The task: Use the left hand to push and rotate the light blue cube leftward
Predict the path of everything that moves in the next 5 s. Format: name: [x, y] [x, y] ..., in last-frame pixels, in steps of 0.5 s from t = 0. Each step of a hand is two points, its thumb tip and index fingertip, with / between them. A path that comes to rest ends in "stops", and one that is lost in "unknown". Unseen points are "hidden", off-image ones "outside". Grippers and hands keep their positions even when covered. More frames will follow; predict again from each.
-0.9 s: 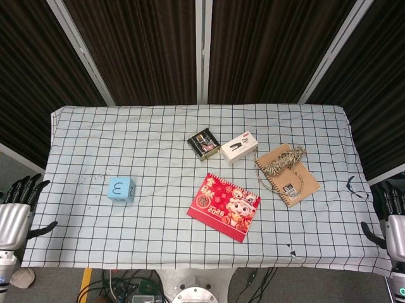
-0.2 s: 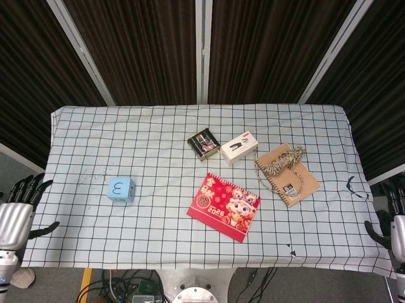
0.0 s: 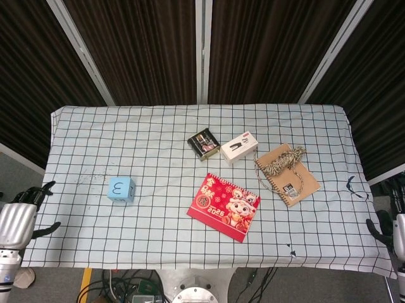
light blue numbered cube: [121, 189] [121, 189] [121, 189] [121, 189] [123, 187] [124, 184] [122, 179] [121, 176] [119, 173] [115, 171] [111, 169]
left robot hand: [60, 223]/[55, 182] [85, 223]/[91, 196] [108, 222]/[119, 204] [112, 218]/[123, 200] [114, 213]/[125, 196] [120, 205]/[131, 191] [122, 195]/[133, 182] [120, 186]/[131, 173] [118, 177]/[129, 165] [112, 169]/[121, 157] [101, 164]/[110, 151]

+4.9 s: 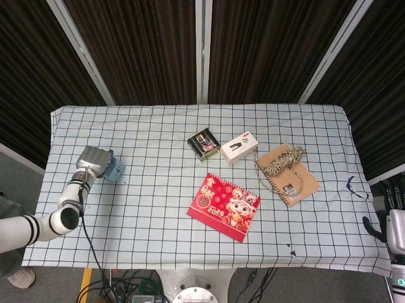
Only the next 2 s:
left robot hand: [103, 164]/[112, 151] [94, 162]/[103, 150] [90, 164]/[99, 151] [87, 162]/[97, 148] [68, 171]/[68, 144]

